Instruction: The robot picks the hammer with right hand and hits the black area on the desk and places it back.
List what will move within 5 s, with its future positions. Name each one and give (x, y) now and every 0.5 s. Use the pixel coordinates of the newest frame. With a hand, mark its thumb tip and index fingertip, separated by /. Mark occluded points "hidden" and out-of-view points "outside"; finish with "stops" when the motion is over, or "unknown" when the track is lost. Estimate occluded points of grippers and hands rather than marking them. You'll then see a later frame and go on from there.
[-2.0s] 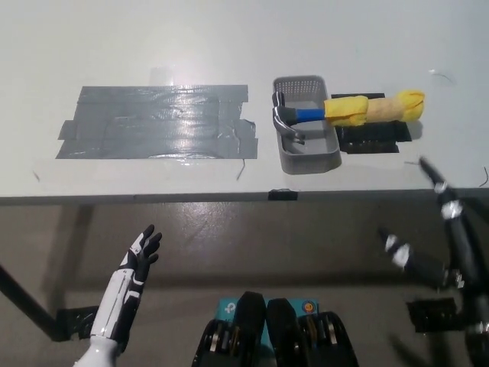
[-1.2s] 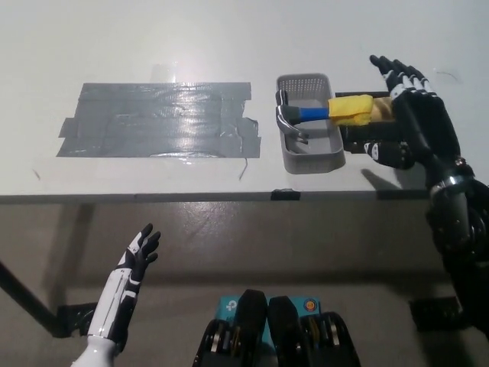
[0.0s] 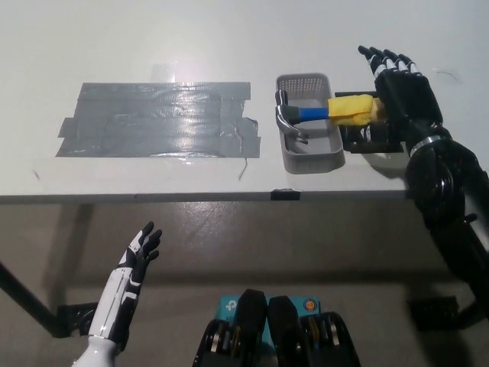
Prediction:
claw hammer with yellow-wrapped handle: (351, 111) (351, 111) (351, 111) (351, 111) (351, 110) (351, 112) (352, 73) (371, 63) (416, 86) (432, 44) (432, 35)
right robot hand: (348, 133)/(360, 48) (346, 143)/(357, 62) (346, 128)/(351, 47) (347, 130)/(353, 50) (351, 134)/(359, 82) (360, 132)/(361, 94) (361, 103)/(353, 47) (381, 99)/(377, 38) (423, 119)/(419, 69) (449, 84)/(446, 33) (452, 75)/(444, 29)

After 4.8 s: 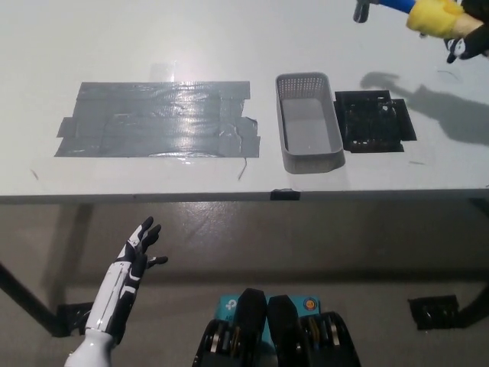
claw hammer with yellow-wrapped handle: (434, 17) (428, 61) (431, 65) (443, 38) (444, 72) (435, 133) (438, 106) (440, 91) (432, 122) (421, 129) (421, 129)
right robot hand: (449, 60)/(443, 18) (457, 97)/(445, 44) (462, 100)/(447, 49) (476, 75)/(459, 26) (471, 106)/(458, 62) (458, 160)/(448, 122) (457, 141)/(453, 97) (443, 130)/(455, 82) (423, 128)/(444, 87) (437, 64)/(456, 32) (450, 43)/(487, 8)

